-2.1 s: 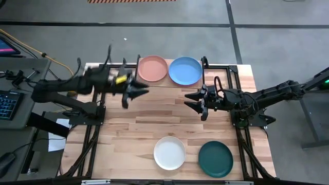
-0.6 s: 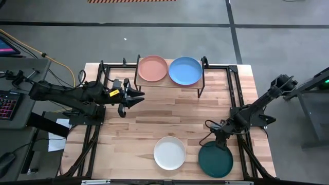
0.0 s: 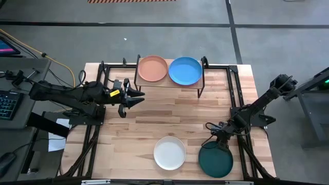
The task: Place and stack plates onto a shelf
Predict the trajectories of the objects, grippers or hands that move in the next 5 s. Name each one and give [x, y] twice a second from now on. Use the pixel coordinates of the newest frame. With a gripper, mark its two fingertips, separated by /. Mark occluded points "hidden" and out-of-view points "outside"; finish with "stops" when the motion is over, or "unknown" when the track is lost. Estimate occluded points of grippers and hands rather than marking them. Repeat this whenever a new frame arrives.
dark green plate: [216, 159] [197, 131] [178, 102] [165, 79] [172, 76] [179, 74] [184, 72] stops
robot's left gripper: [145, 94]/[144, 98] [132, 83]/[132, 87] [123, 76]/[123, 80] [127, 80]/[127, 84] [127, 80]/[127, 84] [128, 80]/[127, 85] [129, 81]/[129, 85] [132, 81]/[132, 86] [135, 83]/[136, 87] [145, 90]/[146, 93] [153, 133]/[153, 136]
robot's right gripper: [216, 145]/[216, 142] [211, 148]/[211, 148] [183, 114]/[183, 114] [185, 64]/[185, 64] [200, 59]/[200, 59] [198, 66]/[198, 66] [198, 62]/[201, 62] [185, 78]/[186, 76] [180, 95]/[180, 95] [191, 115]/[191, 115] [192, 112]/[192, 112]

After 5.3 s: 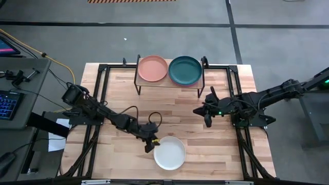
white plate: [170, 153] [170, 153] [170, 153] [168, 144] [163, 122] [143, 64] [150, 61] [152, 60] [153, 66] stops
robot's left gripper: [159, 142]/[160, 145] [159, 136]/[160, 140] [158, 137]/[160, 142] [161, 139]/[163, 143] [157, 106]/[157, 107] [125, 55]/[125, 55] [136, 52]/[136, 52] [138, 54]/[138, 54] [140, 60]/[140, 60] stops
robot's right gripper: [193, 111]/[193, 111] [194, 112]/[194, 112] [194, 111]/[194, 111] [194, 110]/[194, 110] [193, 110]/[193, 110] [193, 107]/[193, 107] [193, 106]/[193, 106] [193, 104]/[193, 104] [187, 107]/[187, 107] [185, 103]/[185, 103] [195, 91]/[195, 91]

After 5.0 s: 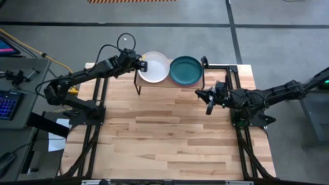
robot's left gripper: [140, 62]/[140, 62] [137, 59]/[137, 59] [139, 61]/[140, 61] [138, 59]/[141, 59] [141, 52]/[145, 53] [155, 83]/[156, 89] [147, 98]/[147, 103] [137, 96]/[137, 100] [135, 109]/[135, 109] [130, 108]/[130, 108] [122, 100]/[122, 100]

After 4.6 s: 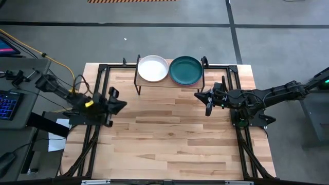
robot's left gripper: [127, 104]/[127, 104] [122, 101]/[122, 101] [121, 99]/[121, 99] [124, 98]/[124, 98] [129, 103]/[129, 103] stops
robot's right gripper: [195, 94]/[195, 94] [195, 95]/[195, 95] [195, 95]/[195, 95] [195, 97]/[195, 97] [194, 99]/[194, 99] [202, 102]/[202, 102] [212, 98]/[212, 98] [212, 100]/[212, 100] [207, 100]/[207, 99] stops

